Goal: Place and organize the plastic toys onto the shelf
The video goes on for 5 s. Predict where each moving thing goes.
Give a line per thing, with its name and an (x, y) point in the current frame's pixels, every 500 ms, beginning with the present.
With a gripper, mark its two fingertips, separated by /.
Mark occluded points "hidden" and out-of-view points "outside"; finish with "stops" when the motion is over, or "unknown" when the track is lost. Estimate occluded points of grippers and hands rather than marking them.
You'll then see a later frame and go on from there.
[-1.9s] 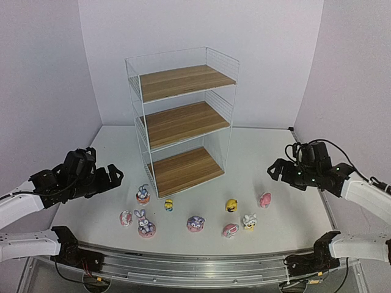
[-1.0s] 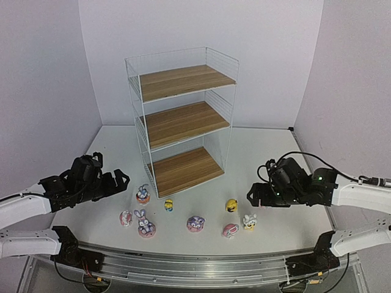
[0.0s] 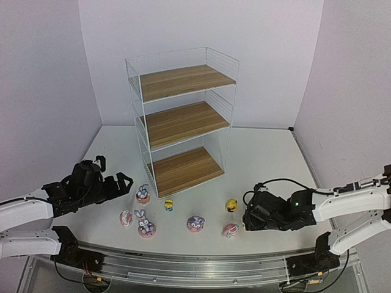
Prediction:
white and yellow toy figure: (249, 222) (249, 222) (249, 219) (232, 185) (211, 176) (205, 171) (205, 169) (205, 168) stops
robot's right gripper: (244, 219)/(258, 218) (246, 219)/(256, 219) (246, 218)/(255, 217) (232, 186)/(241, 183) (210, 175)/(217, 172) (205, 169)/(212, 166) (204, 167)/(210, 164) stops

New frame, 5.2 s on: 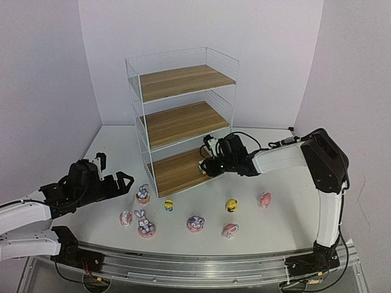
round yellow toy figure: (232, 206) (232, 206) (232, 206) (232, 206) (232, 206) hidden hidden hidden (206, 187) (192, 186) hidden
robot's right gripper: (203, 166)/(212, 162) (203, 166)/(214, 161) (206, 171)/(221, 165) (223, 191)/(239, 184) (233, 209)/(247, 204) (228, 208)/(241, 204) (227, 205)/(237, 203) (227, 204)/(235, 201) (199, 188)/(206, 184) (187, 185)/(194, 182) (185, 180)/(192, 177)

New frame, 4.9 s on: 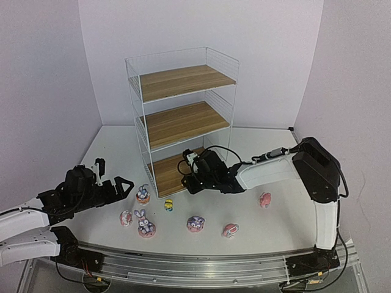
robot's left gripper: (114, 191)/(132, 184) (112, 192)/(130, 185) (111, 193)/(129, 186) (111, 193)/(128, 186) (110, 193)/(128, 186) (110, 192)/(127, 185) (109, 194)/(126, 186) (107, 198)/(125, 188) (105, 199)/(123, 189) stops
robot's right gripper: (184, 181)/(192, 178) (186, 177)/(194, 173) (186, 176)/(193, 173) (185, 176)/(193, 172) (183, 176)/(194, 172) (184, 179)/(197, 174) (183, 185)/(200, 180) (164, 207)/(181, 205) (161, 201)/(175, 201) stops

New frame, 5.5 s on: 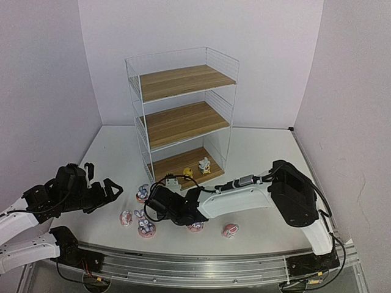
robot's right gripper: (165, 205)/(172, 204) (166, 200)/(172, 197) (166, 184)/(172, 181) (165, 178)/(171, 176) (164, 180)/(170, 178) (162, 178)/(168, 175) (162, 180)/(168, 177) (163, 182)/(169, 179) (161, 182)/(170, 177) (159, 183)/(171, 177) (161, 183)/(176, 175)

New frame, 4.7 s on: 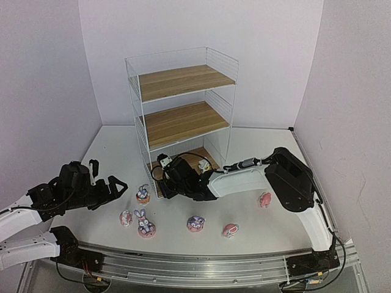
pink hooded toy figure: (230, 231) (230, 231) (230, 231) (230, 231) (230, 231) hidden (230, 230) (229, 228) (224, 217) (205, 195) (198, 196)
robot's left gripper: (108, 196)/(126, 187) (109, 195)/(126, 185) (109, 193)/(127, 185) (113, 197)/(132, 191) (117, 190)/(136, 184) (118, 189)/(136, 183) (118, 190)/(136, 183) (118, 189)/(135, 182) (125, 180)/(139, 177) (174, 188)/(173, 197) (191, 194)/(189, 205)
robot's right gripper: (160, 184)/(173, 178) (165, 185)/(183, 175) (189, 193)/(211, 186) (224, 218)/(244, 211) (228, 239)/(246, 230) (222, 238)/(239, 229) (224, 235)/(238, 228) (223, 232)/(238, 225) (217, 223)/(232, 216) (197, 197)/(209, 191) (193, 203)/(202, 196)

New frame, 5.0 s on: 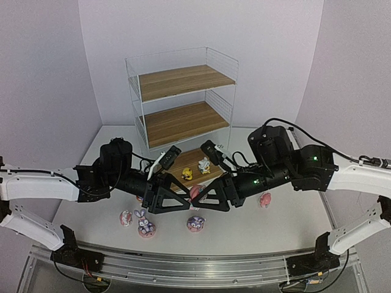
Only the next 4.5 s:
pink hooded toy figure: (198, 196) (197, 193) (196, 188) (198, 177) (199, 171) (199, 170) (199, 169) (206, 153) (211, 133) (209, 120)
robot's left gripper: (191, 194)/(189, 205) (196, 197)/(193, 205) (197, 199)/(195, 203) (200, 185)/(198, 189) (201, 181)/(200, 185) (201, 180)/(201, 182) (201, 178)/(202, 182) (194, 174)/(197, 184) (137, 162)/(154, 161) (116, 174)/(139, 168)
robot's right gripper: (193, 203)/(202, 196) (191, 201)/(201, 194) (190, 198)/(201, 191) (192, 182)/(205, 176) (192, 175)/(203, 170) (194, 171)/(201, 169) (195, 169)/(203, 167) (204, 154)/(213, 153) (208, 127)/(220, 124) (205, 113)/(216, 112)

